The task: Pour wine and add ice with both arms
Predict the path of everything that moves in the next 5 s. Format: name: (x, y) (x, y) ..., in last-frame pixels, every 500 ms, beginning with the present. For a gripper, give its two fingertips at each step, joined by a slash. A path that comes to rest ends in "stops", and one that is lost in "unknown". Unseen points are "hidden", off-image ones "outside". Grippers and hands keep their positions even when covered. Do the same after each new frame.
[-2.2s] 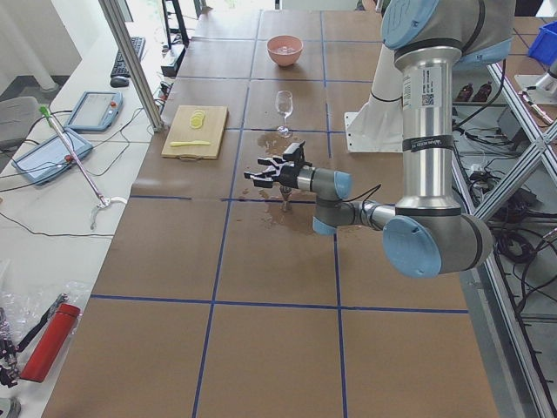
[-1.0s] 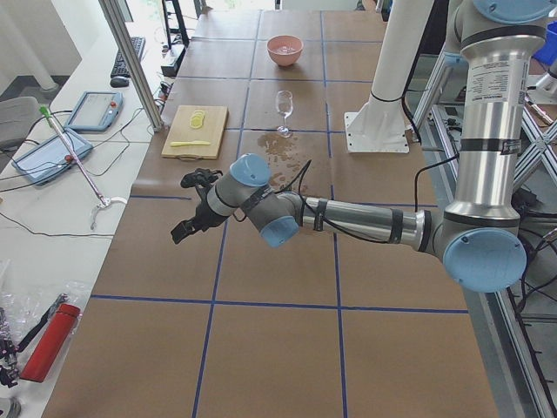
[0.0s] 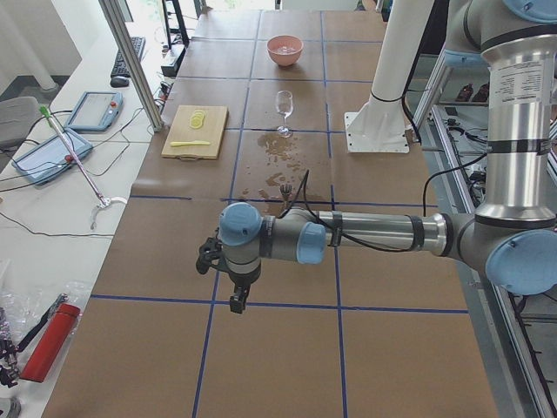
clear ice cube: (285, 50) (285, 50) (285, 50) (285, 50) (285, 50) (285, 50) (285, 50) (281, 47) (275, 52) (271, 68) (275, 78)
robot's left gripper: (240, 307)/(251, 277) (252, 309)/(262, 278) stops
robot's right gripper: (279, 6)/outside (278, 7)/(276, 0) (278, 23)/(278, 16) (283, 41)/(282, 34) (285, 49)/(284, 43) (286, 53)/(285, 48) (286, 53)/(285, 50) (283, 48)/(282, 46) (273, 47)/(273, 45) (271, 67)/(271, 65) (277, 83)/(277, 81)

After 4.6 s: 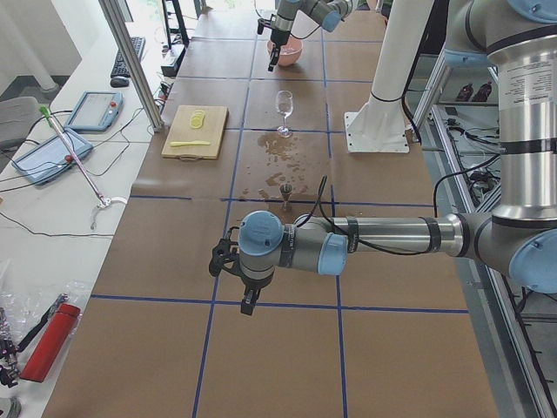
clear ice cube: (270, 71) (276, 80) (282, 90) (285, 95) (285, 96) (285, 97) (285, 103) (285, 110) stops
robot's right gripper: (271, 72)/(271, 70) (278, 85)/(278, 83) (282, 94)/(282, 91) (286, 97)/(286, 95) (286, 98)/(287, 94) (286, 98)/(287, 94) (285, 89)/(285, 81) (275, 66)/(273, 54) (268, 42)/(263, 30) (274, 18)/(268, 8) (286, 11)/(283, 1)

